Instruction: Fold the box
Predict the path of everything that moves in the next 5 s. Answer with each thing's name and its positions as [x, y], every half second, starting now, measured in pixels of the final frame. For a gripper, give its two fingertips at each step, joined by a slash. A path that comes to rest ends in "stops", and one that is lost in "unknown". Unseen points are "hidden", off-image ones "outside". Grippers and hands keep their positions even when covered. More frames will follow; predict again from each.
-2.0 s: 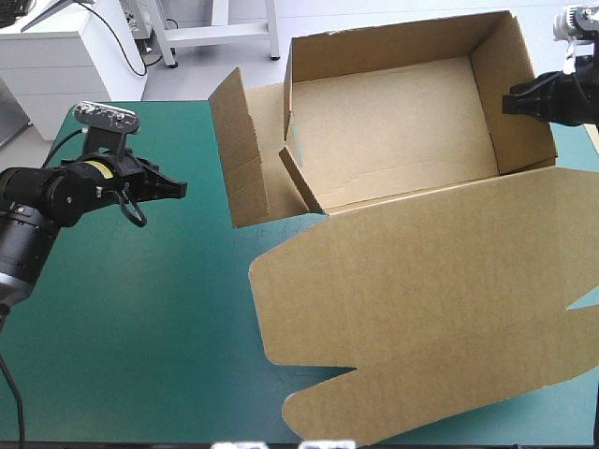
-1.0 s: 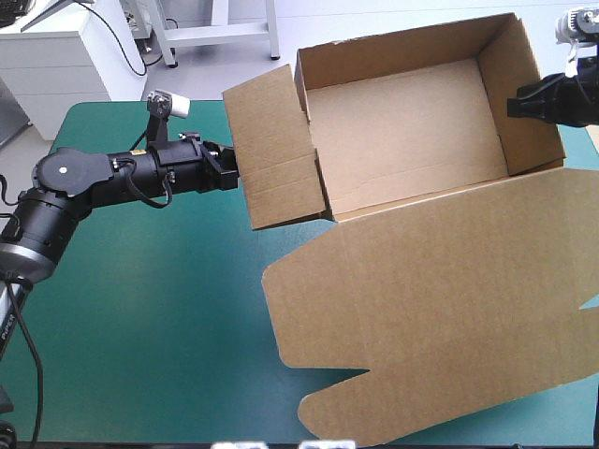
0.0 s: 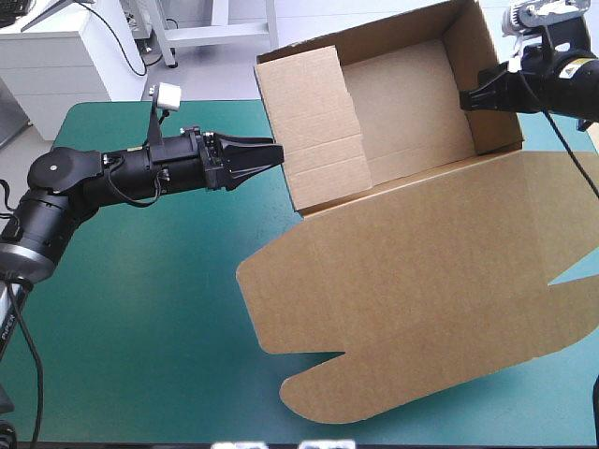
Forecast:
brown cardboard box: [416, 210] [399, 201] [364, 188] [329, 186] [318, 192] [318, 218] [319, 270] [324, 283] [323, 280] [322, 283] [321, 285]
left gripper: [283, 150]/[283, 157] [276, 134]/[276, 141] [254, 121]/[254, 128] [228, 124]/[229, 131] [217, 132]/[221, 136] [217, 154]/[225, 153] [224, 192]/[233, 191] [241, 198]/[248, 198] [248, 195]/[256, 196] [242, 193]/[268, 201] [236, 189]/[275, 201]
right gripper: [475, 104]/[483, 103] [459, 102]/[467, 101] [425, 96]/[432, 95] [391, 96]/[398, 96] [379, 102]/[387, 101] [376, 122]/[384, 121] [373, 163]/[380, 162] [385, 184]/[392, 184] [388, 187]/[396, 187] [370, 196]/[398, 190] [356, 203]/[400, 192]

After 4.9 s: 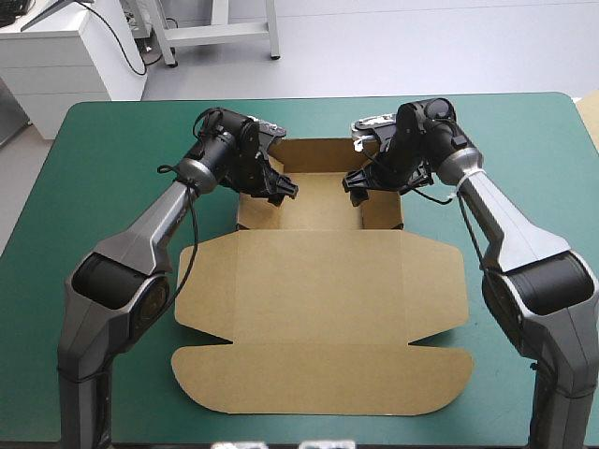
brown cardboard box: [321, 285] [321, 283] [321, 283] [321, 283] [321, 283] [342, 289] [435, 252] [483, 245] [525, 243] [537, 242] [537, 242]
left gripper: [238, 192]/[278, 204] [226, 174]/[261, 185] [205, 153]/[243, 163] [154, 225]/[192, 240] [142, 334]/[181, 349] [143, 332]/[181, 347] stops
right gripper: [356, 203]/[400, 192] [360, 198]/[404, 187] [381, 173]/[423, 164] [382, 174]/[424, 165] [378, 198]/[413, 192] [391, 196]/[400, 195] [481, 160]/[488, 159] [534, 161]/[540, 164] [582, 167]/[586, 173] outside outside

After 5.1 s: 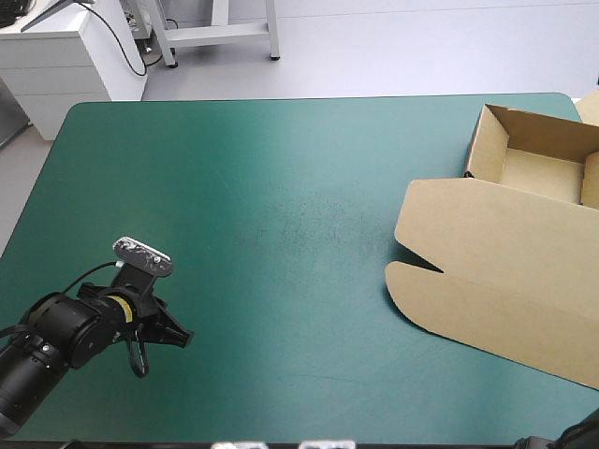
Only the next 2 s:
left gripper: [147, 329]/[185, 343] [149, 329]/[187, 343] [149, 332]/[187, 345] [143, 350]/[182, 361] [134, 377]/[174, 389]
right gripper: outside [496, 184]/[541, 184] [470, 304]/[512, 292] [467, 370]/[508, 351] [465, 396]/[506, 377]

